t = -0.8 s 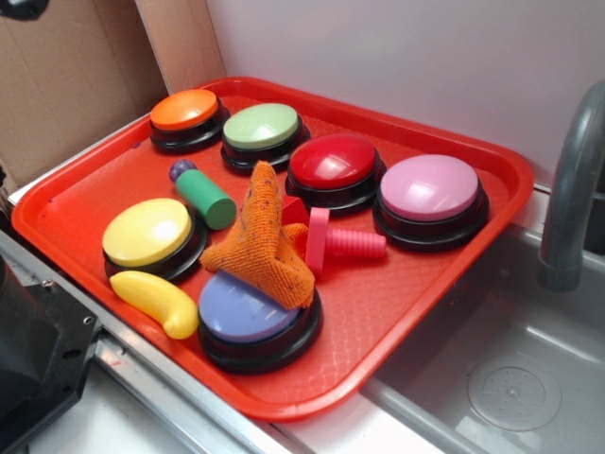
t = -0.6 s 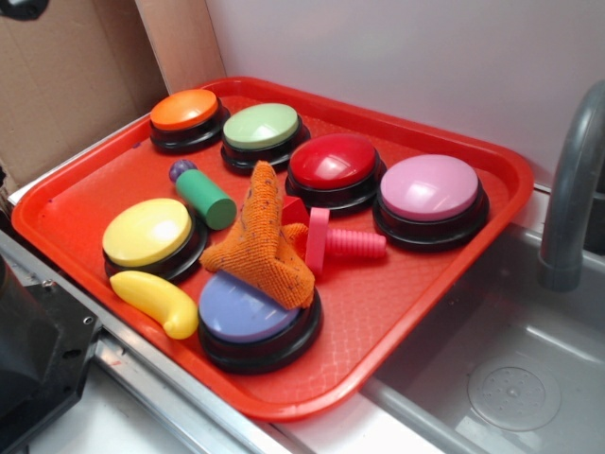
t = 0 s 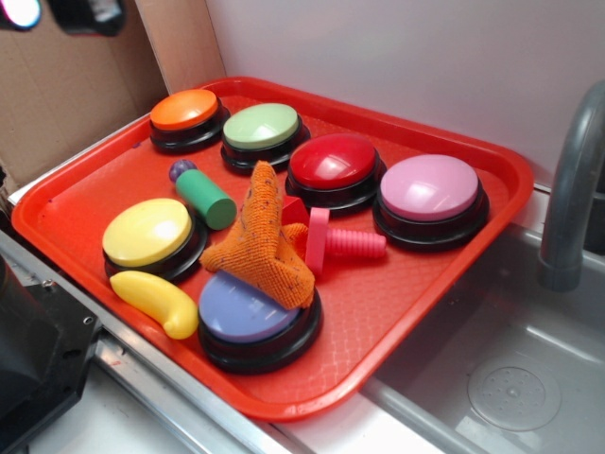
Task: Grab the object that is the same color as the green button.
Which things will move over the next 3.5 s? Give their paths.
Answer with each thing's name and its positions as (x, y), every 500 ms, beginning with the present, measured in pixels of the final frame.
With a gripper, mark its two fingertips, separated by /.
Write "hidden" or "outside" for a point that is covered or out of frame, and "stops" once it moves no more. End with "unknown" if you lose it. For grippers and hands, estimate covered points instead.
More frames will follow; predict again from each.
green cylinder block: (205, 199) (205, 199) (205, 199) (205, 199) (205, 199) (206, 198) (185, 121) (155, 63)
robot's right gripper: (35, 34)/(101, 38) (115, 84)/(193, 77) (169, 153)/(240, 139) (182, 201)/(247, 179) (184, 213)/(239, 192) (185, 215)/(234, 197) (171, 129)/(222, 114) (148, 62)/(198, 62)

